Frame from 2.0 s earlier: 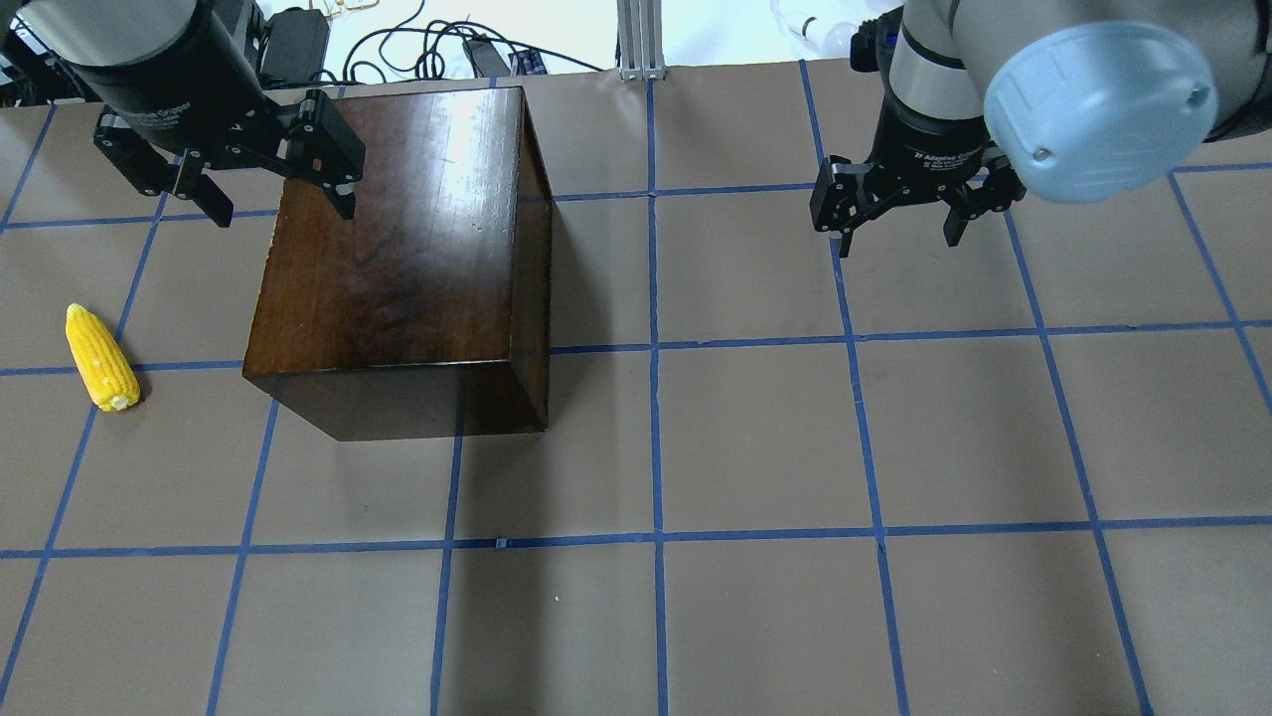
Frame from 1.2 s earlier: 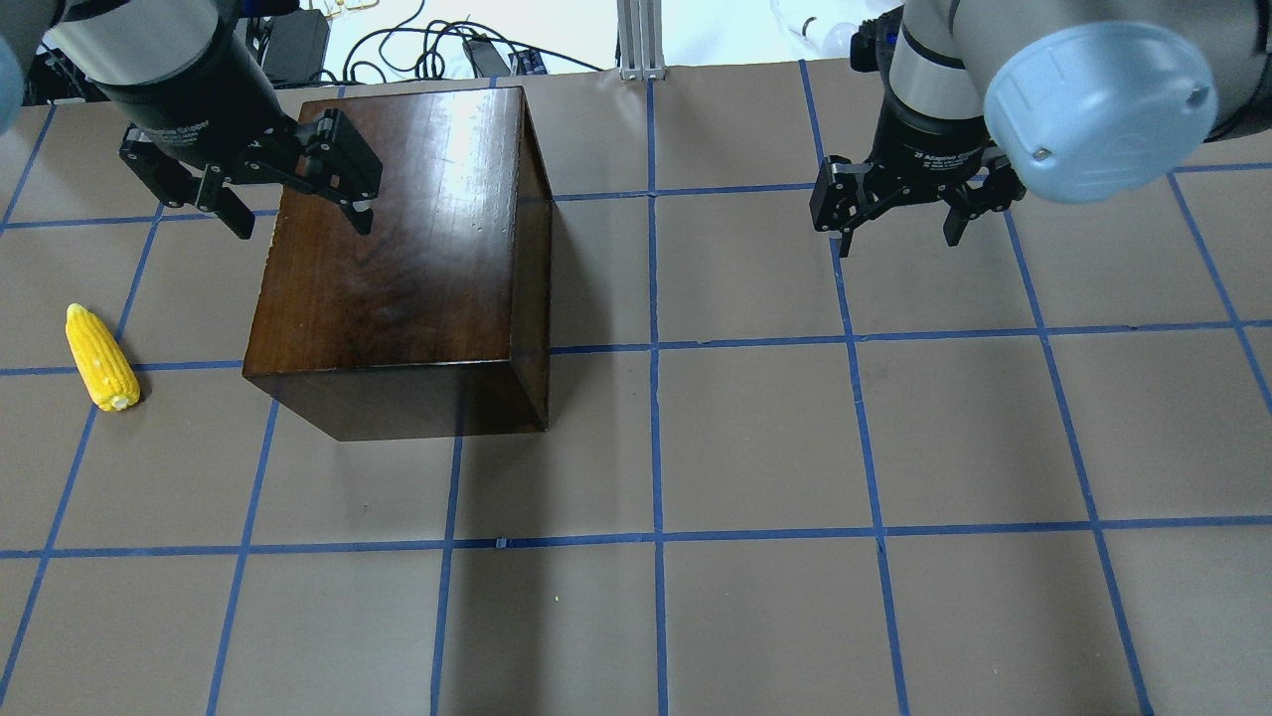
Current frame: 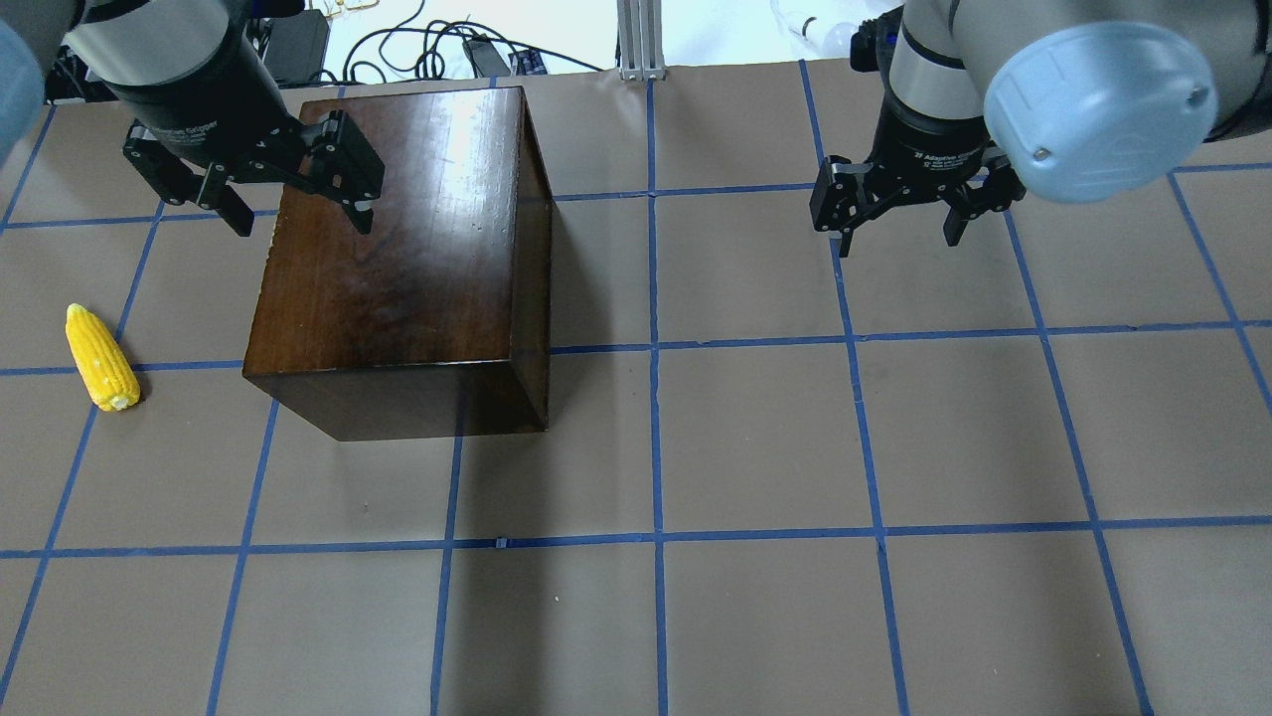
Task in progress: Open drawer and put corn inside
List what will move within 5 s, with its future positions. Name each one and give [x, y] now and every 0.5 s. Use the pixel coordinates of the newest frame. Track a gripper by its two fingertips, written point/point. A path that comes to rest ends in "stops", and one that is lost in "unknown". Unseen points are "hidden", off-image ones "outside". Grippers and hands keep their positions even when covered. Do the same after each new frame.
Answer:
robot's left gripper: [275, 245]/[378, 240] [289, 240]/[389, 232] [272, 223]/[371, 215] [252, 215]/[343, 205] [189, 239]/[269, 222] [183, 260]/[252, 246] [196, 266]/[257, 254] [214, 267]/[270, 251] [225, 269]/[279, 250] [237, 274]/[289, 254] [244, 276]/[294, 258]

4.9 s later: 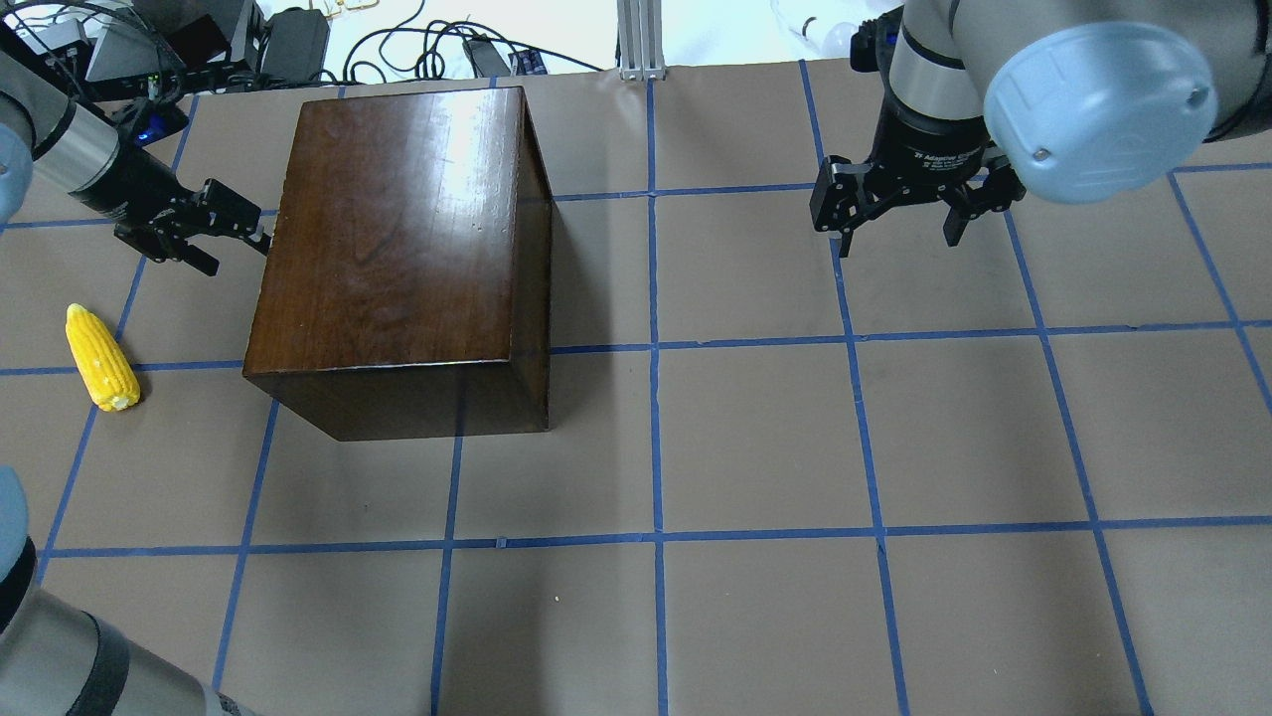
wooden drawer: hidden hidden hidden hidden hidden hidden [361, 261] [359, 261] [348, 262] [338, 263] [330, 264]
robot's left gripper: [242, 276]/[293, 258] [249, 275]/[299, 257] [260, 283]/[308, 265] [267, 293]/[315, 274] [263, 293]/[311, 274] [256, 291]/[305, 272] [254, 290]/[303, 272] [253, 289]/[302, 272] [246, 291]/[295, 274] [227, 296]/[277, 277] [222, 299]/[273, 280]

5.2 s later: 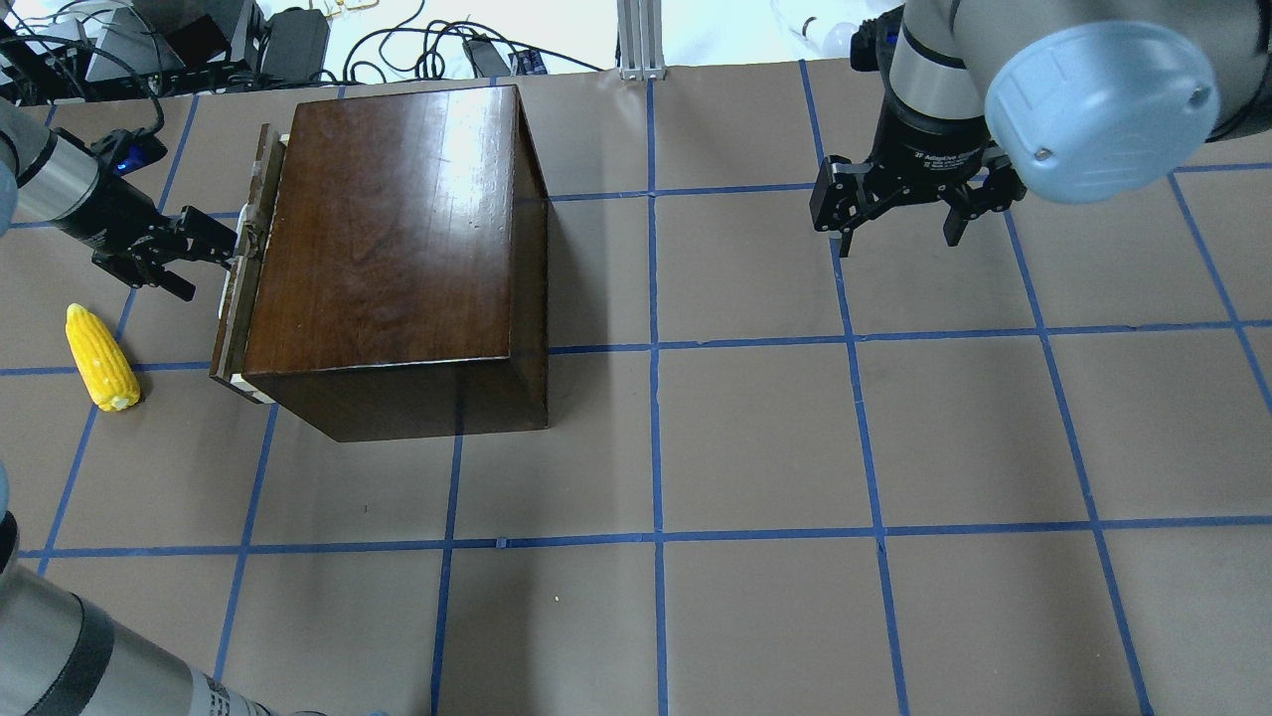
wooden drawer: [328, 264] [325, 265] [319, 266] [314, 266] [301, 268] [287, 270] [278, 272] [271, 273] stops
robot's left gripper: [219, 300]/[270, 282] [217, 301]/[268, 283] [210, 303]/[263, 287] [197, 301]/[252, 285] [179, 308]/[233, 291] [174, 310]/[227, 292] [163, 313]/[216, 295] [157, 314]/[210, 296] [152, 316]/[206, 298] [135, 302]/[191, 283] [78, 275]/[140, 258]

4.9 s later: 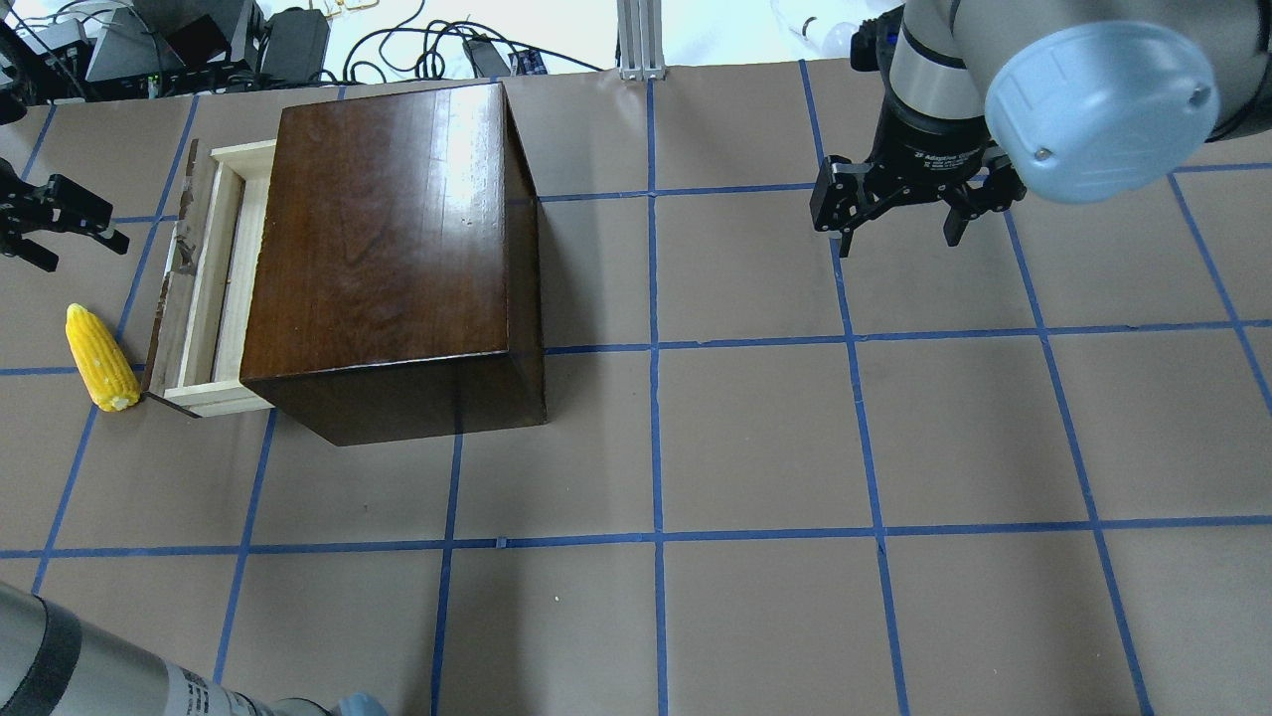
yellow corn cob: [101, 358] [101, 358] [101, 358] [101, 358] [101, 358] [93, 352] [72, 338] [46, 310] [39, 240] [94, 183] [173, 185]
robot's left gripper: [94, 278]/[154, 261] [28, 293]/[96, 277] [56, 332]/[122, 318] [76, 359]/[138, 344] [90, 364]/[150, 349] [107, 366]/[153, 355] [116, 359]/[138, 354] [81, 327]/[101, 322] [50, 248]/[73, 245] [138, 190]/[161, 191] [212, 202]/[233, 202]

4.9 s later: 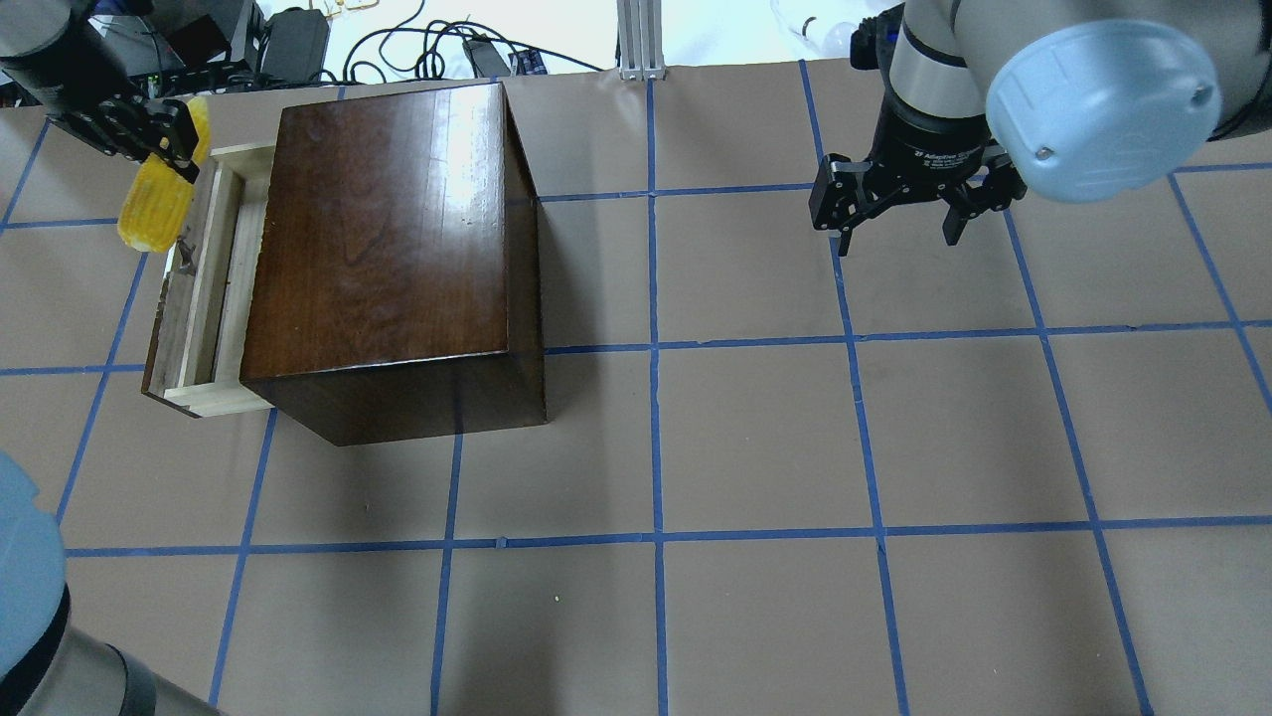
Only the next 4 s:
yellow corn cob: [163, 179] [207, 208] [221, 223] [232, 237] stops
robot's left gripper: [202, 196]/[224, 196] [231, 218]/[252, 216] [218, 225]/[261, 221] [176, 210]/[246, 203] [179, 183]/[260, 177] [287, 181]/[381, 179] [298, 219]/[397, 222] [296, 221]/[394, 223] [270, 217]/[370, 217]

